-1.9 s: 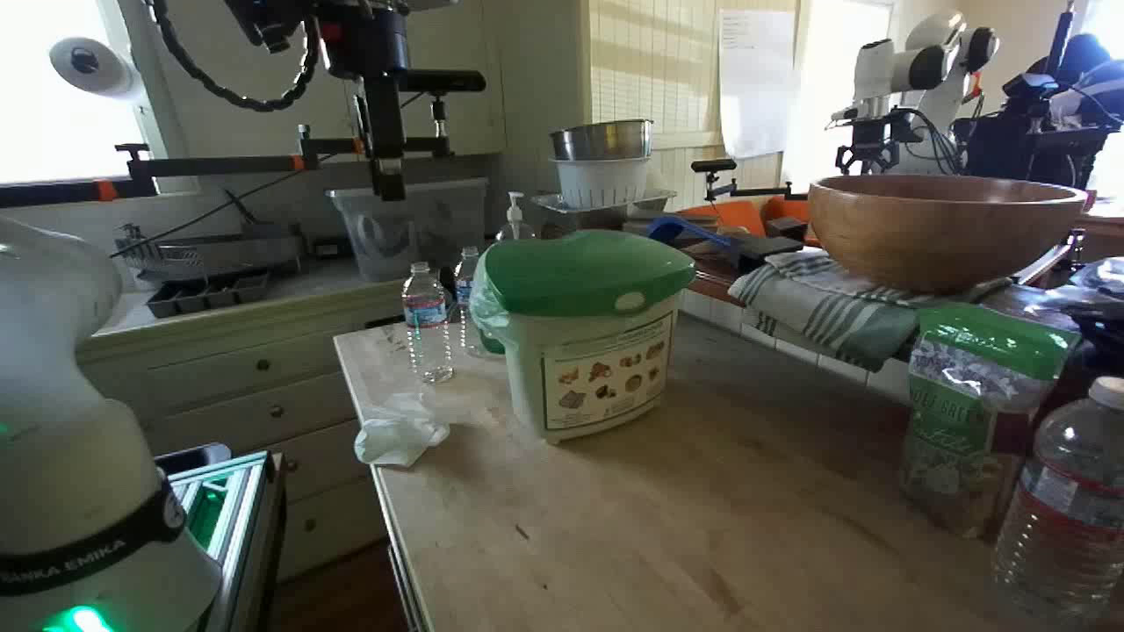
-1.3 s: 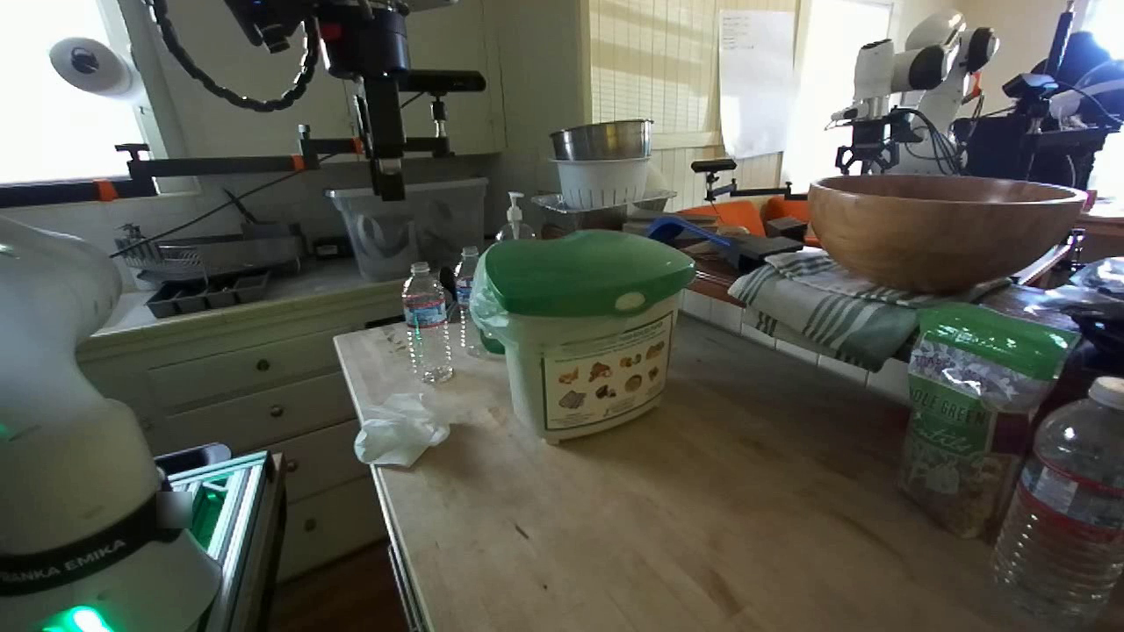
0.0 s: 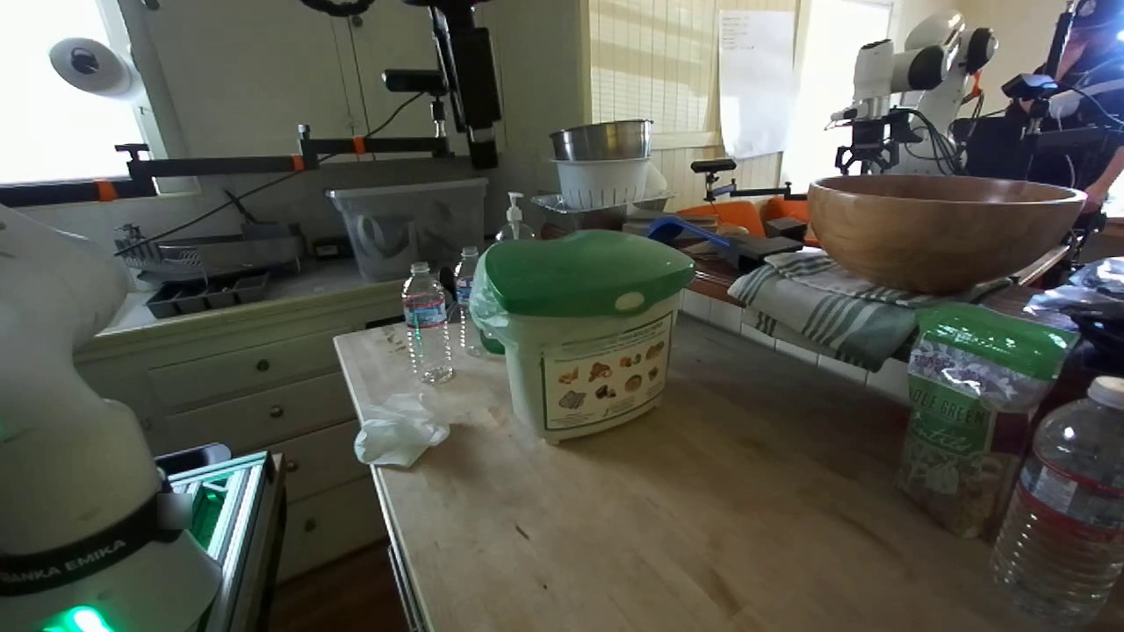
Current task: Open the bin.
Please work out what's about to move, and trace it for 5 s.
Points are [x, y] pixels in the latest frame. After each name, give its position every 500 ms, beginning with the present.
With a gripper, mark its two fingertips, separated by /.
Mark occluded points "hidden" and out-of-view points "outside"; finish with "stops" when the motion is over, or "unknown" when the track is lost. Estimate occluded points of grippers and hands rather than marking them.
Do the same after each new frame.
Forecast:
gripper: [487, 170]/[469, 136] [536, 190]/[505, 144] [584, 225]/[549, 169] [593, 232]/[558, 174] [614, 274]/[580, 208] [618, 306]/[583, 231] [623, 326]/[590, 249] [625, 329]/[593, 251] [632, 330]/[601, 255] [636, 319]/[611, 247] [639, 320]/[617, 249]

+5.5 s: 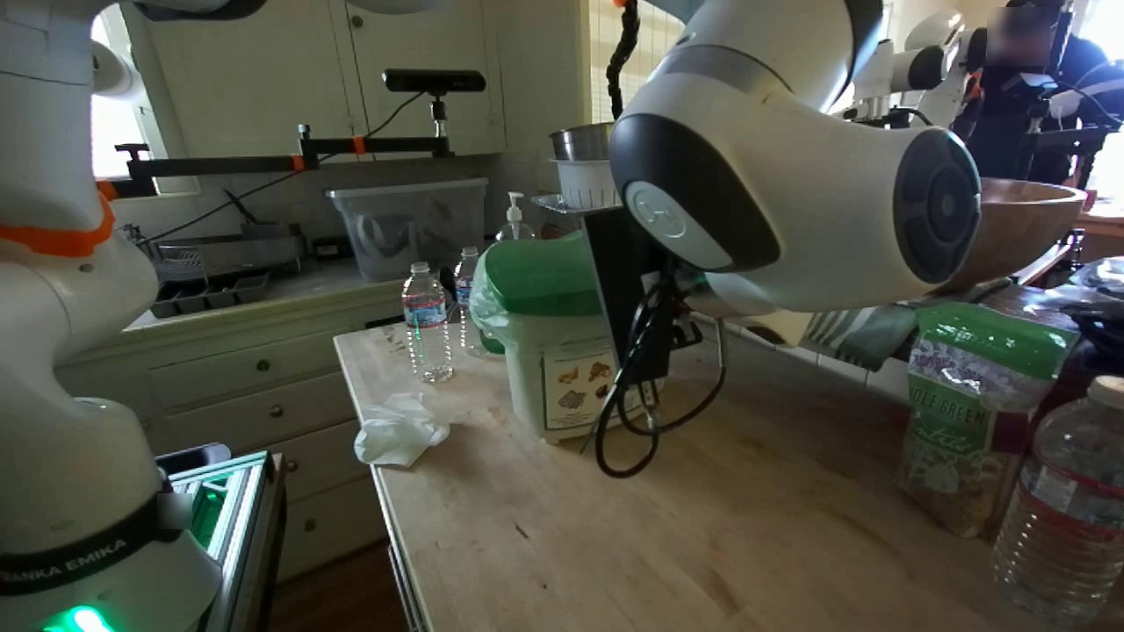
green bin lid: [585, 272] [585, 272] [585, 271] [585, 269] [585, 264] [584, 254] [582, 235] [580, 217] [576, 202] [571, 191] [565, 182]
gripper: [635, 324]/[618, 252] [634, 323]/[618, 251] [633, 319]/[617, 248] [633, 316]/[617, 244] [636, 302]/[617, 230] [632, 288]/[612, 216] [626, 259]/[602, 188] [613, 232]/[587, 163] [599, 205]/[571, 138] [589, 181]/[557, 115] [583, 161]/[549, 96]

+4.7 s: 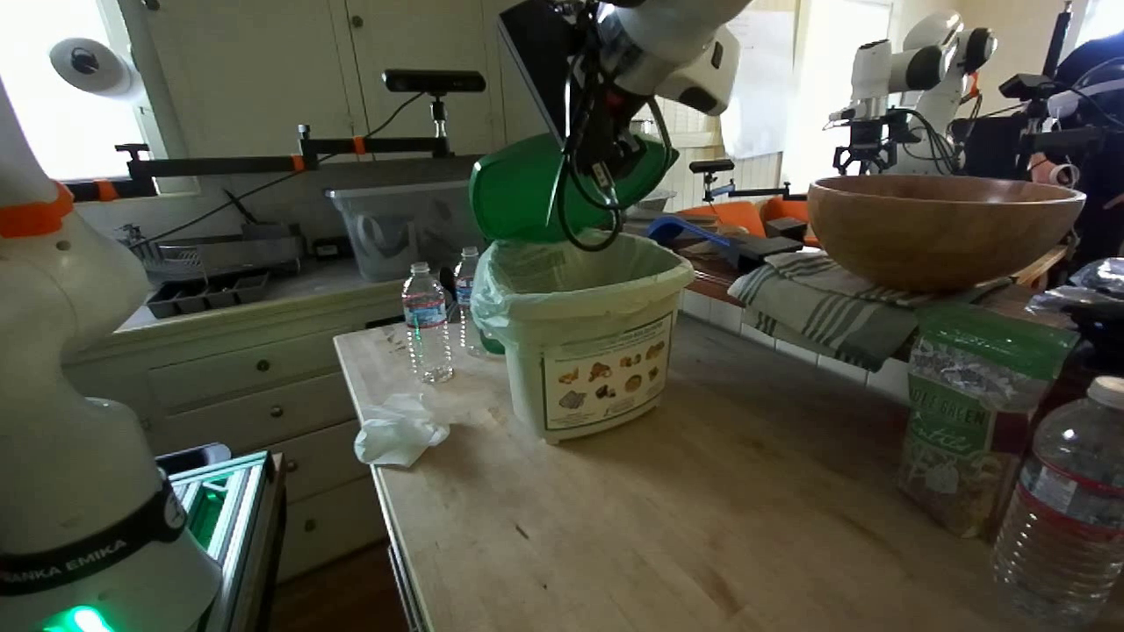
green bin lid: [569, 188] [563, 179] [559, 174] stops
gripper: [587, 173]/[554, 107] [579, 156]/[545, 92] [569, 146]/[534, 83] [560, 136]/[524, 76] [557, 135]/[522, 78] [563, 133]/[527, 75] [580, 122]/[542, 64] [578, 126]/[542, 69] [558, 127]/[519, 70] [549, 122]/[505, 67] [562, 122]/[519, 65]

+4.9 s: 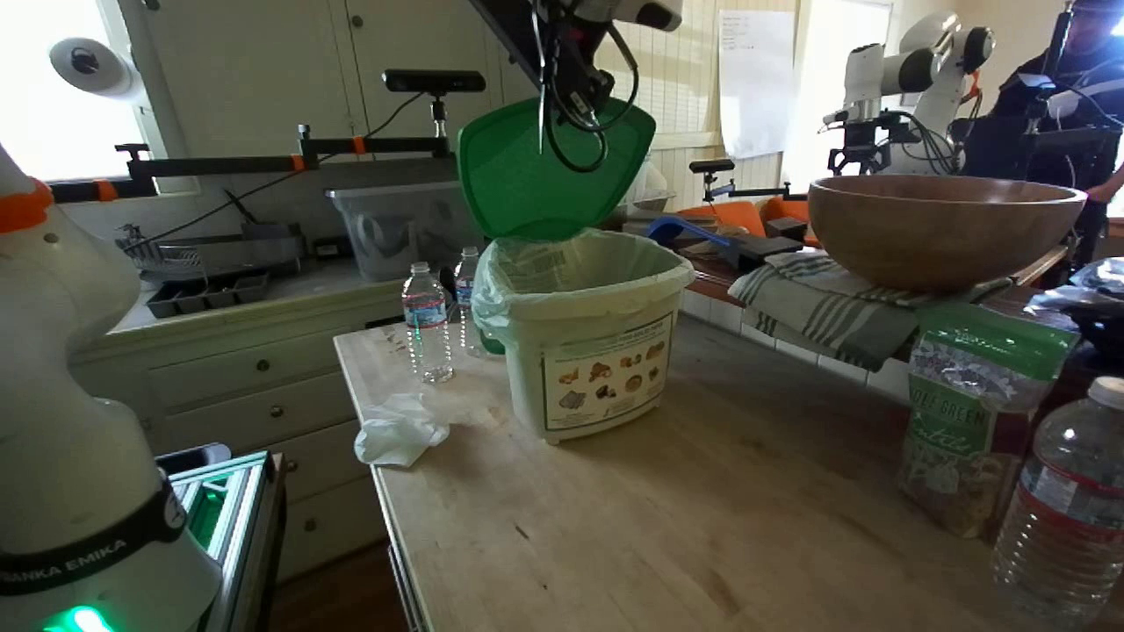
gripper: [560, 122]/[516, 65] [570, 126]/[530, 67] [572, 127]/[535, 67] [555, 132]/[515, 76] [542, 135]/[497, 84] [536, 128]/[487, 79] [525, 117]/[472, 69] [521, 110]/[467, 63] [527, 107]/[473, 59] [548, 108]/[496, 56] [577, 116]/[530, 63]

